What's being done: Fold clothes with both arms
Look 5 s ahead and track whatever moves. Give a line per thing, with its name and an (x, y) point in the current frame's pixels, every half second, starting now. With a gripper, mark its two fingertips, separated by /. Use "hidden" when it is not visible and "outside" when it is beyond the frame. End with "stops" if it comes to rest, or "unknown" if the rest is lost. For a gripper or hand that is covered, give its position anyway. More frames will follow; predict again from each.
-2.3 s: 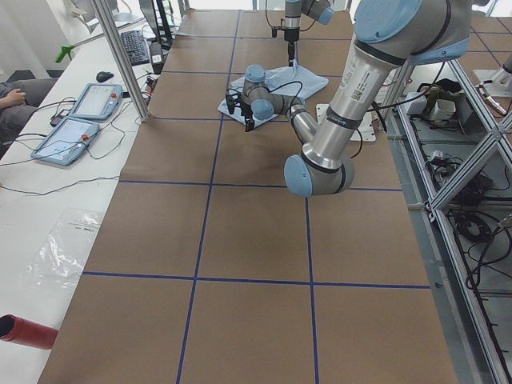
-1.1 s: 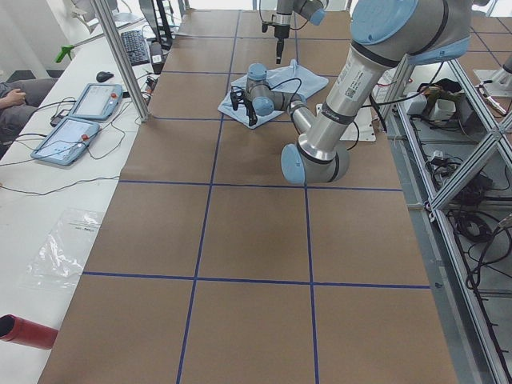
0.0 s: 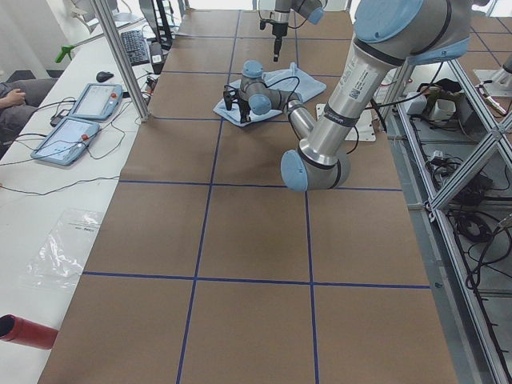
light blue shirt: (270, 94) (256, 101) (247, 106) (239, 110) (232, 113) (228, 114) stops
robot's left gripper: (241, 123)/(241, 123) (213, 125)/(213, 125) (186, 128)/(186, 128) (176, 125)/(176, 125) (172, 126)/(172, 126) (170, 128)/(170, 124) (163, 127)/(166, 112) (182, 129)/(185, 113) (211, 117)/(213, 101) (216, 121)/(218, 104) (217, 125)/(219, 109)
robot's right gripper: (276, 62)/(277, 58) (271, 59)/(273, 55) (268, 58)/(271, 54) (267, 59)/(269, 55) (264, 62)/(267, 58) (264, 66)/(266, 61) (266, 71)/(267, 65) (266, 85)/(266, 76) (270, 99)/(267, 88) (275, 109)/(270, 97) (272, 114)/(268, 105)

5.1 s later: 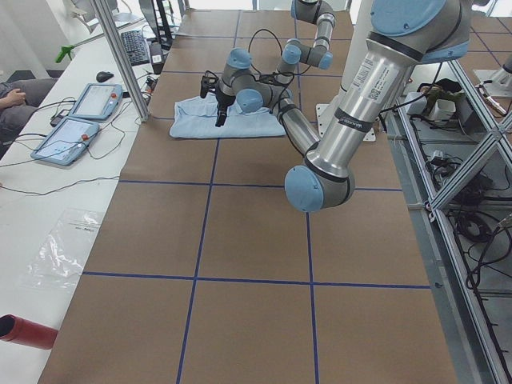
robot's right gripper: (272, 114)/(268, 107) (270, 111)/(267, 106) (269, 111)/(267, 106) (268, 108)/(268, 108) (264, 97)/(264, 97) (264, 80)/(264, 80) (255, 87)/(253, 77) (237, 99)/(235, 87) (229, 102)/(227, 90) (224, 96)/(221, 84) (217, 80)/(214, 68)

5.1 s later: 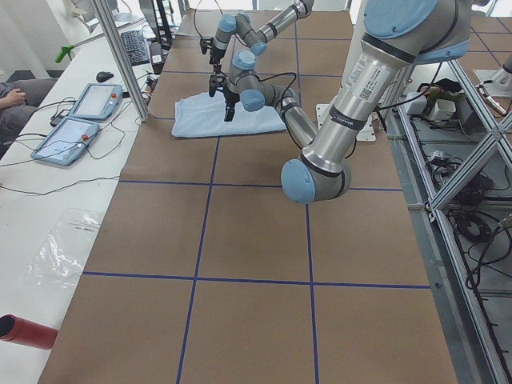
robot's left gripper: (226, 121)/(227, 104) (231, 118)/(231, 102) (265, 119)/(261, 103) (287, 128)/(281, 115) (290, 130)/(285, 120) (288, 128)/(286, 123) (284, 125)/(284, 124) stops
robot's right gripper: (215, 77)/(212, 66) (214, 75)/(211, 66) (228, 70)/(226, 60) (242, 69)/(241, 60) (246, 69)/(247, 61) (247, 69)/(247, 60) (249, 70)/(250, 62) (260, 82)/(264, 74) (273, 94)/(279, 86) (282, 100)/(288, 92) (282, 102)/(289, 93)

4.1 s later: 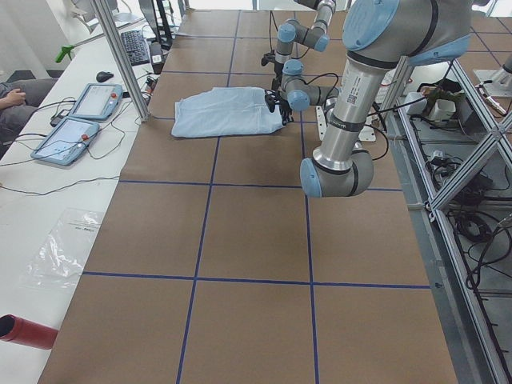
light blue shirt: (228, 112) (228, 112) (228, 112) (228, 112) (228, 112) (228, 112) (228, 112) (230, 113) (236, 114) (241, 115) (245, 117)
robot's left gripper: (284, 125)/(284, 125) (285, 125)/(285, 125) (285, 124)/(285, 124) (285, 124)/(285, 123) (285, 124)/(285, 124) (285, 124)/(285, 124) (285, 124)/(285, 124) (285, 124)/(285, 124) (287, 117)/(287, 117) (308, 108)/(308, 108) (320, 106)/(320, 106)
robot's right gripper: (276, 96)/(282, 88) (282, 101)/(289, 93) (281, 101)/(288, 92) (278, 101)/(285, 92) (278, 104)/(285, 95) (278, 104)/(285, 95) (280, 103)/(283, 99) (279, 100)/(279, 100) (280, 95)/(280, 95) (294, 91)/(294, 91) (304, 88)/(304, 88)

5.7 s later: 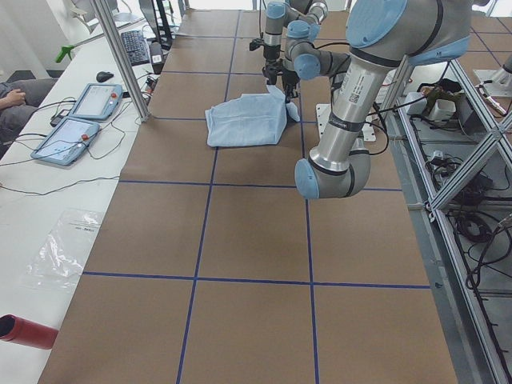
light blue shirt: (250, 120) (245, 121) (240, 122) (236, 123) (233, 124) (230, 124) stops
robot's left gripper: (289, 103)/(289, 103) (255, 111)/(255, 111) (233, 122)/(233, 122) (219, 132)/(219, 132) (213, 137)/(213, 137) (209, 137)/(209, 137) (205, 136)/(205, 136) (203, 138)/(201, 133) (202, 140)/(197, 126) (204, 143)/(200, 127) (206, 146)/(203, 130)
robot's right gripper: (271, 86)/(271, 86) (246, 89)/(246, 89) (230, 95)/(230, 95) (220, 102)/(221, 102) (218, 105)/(218, 105) (217, 105)/(217, 105) (213, 103)/(213, 103) (209, 103)/(211, 101) (207, 106)/(216, 98) (224, 114)/(231, 106) (242, 126)/(245, 115)

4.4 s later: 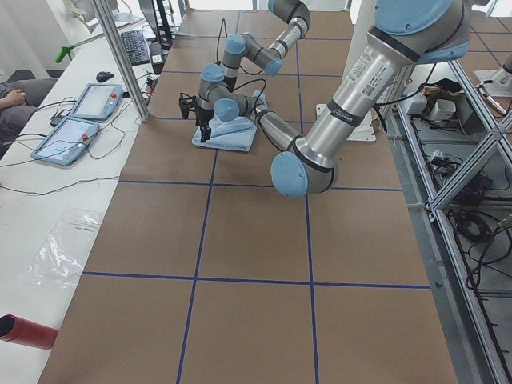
robot's right gripper: (219, 112)/(227, 103) (241, 125)/(244, 115) (245, 125)/(245, 118) (247, 125)/(246, 120) (249, 127)/(247, 120) (250, 128)/(248, 121) (250, 129)/(248, 121) (249, 128)/(248, 123) (245, 123)/(245, 123) (228, 111)/(228, 111) (211, 100)/(211, 100)

